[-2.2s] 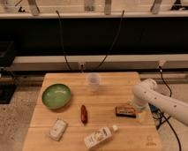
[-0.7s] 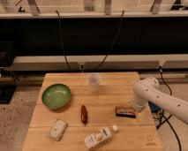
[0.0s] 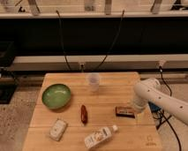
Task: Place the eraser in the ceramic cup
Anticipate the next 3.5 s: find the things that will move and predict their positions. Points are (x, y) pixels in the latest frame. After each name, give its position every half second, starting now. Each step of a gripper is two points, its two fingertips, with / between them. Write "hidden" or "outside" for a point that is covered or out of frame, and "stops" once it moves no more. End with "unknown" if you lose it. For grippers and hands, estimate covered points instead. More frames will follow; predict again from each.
black eraser with orange label: (126, 112) (126, 111) (126, 109) (126, 108) (127, 107) (127, 105) (127, 104) (127, 103)
robot's right gripper: (137, 124)/(125, 107) (136, 124)/(124, 107) (133, 122)/(126, 111) (130, 117)/(129, 116) (131, 115)/(130, 114) (132, 112)/(131, 111) (132, 107)/(131, 106) (130, 101)/(129, 100)

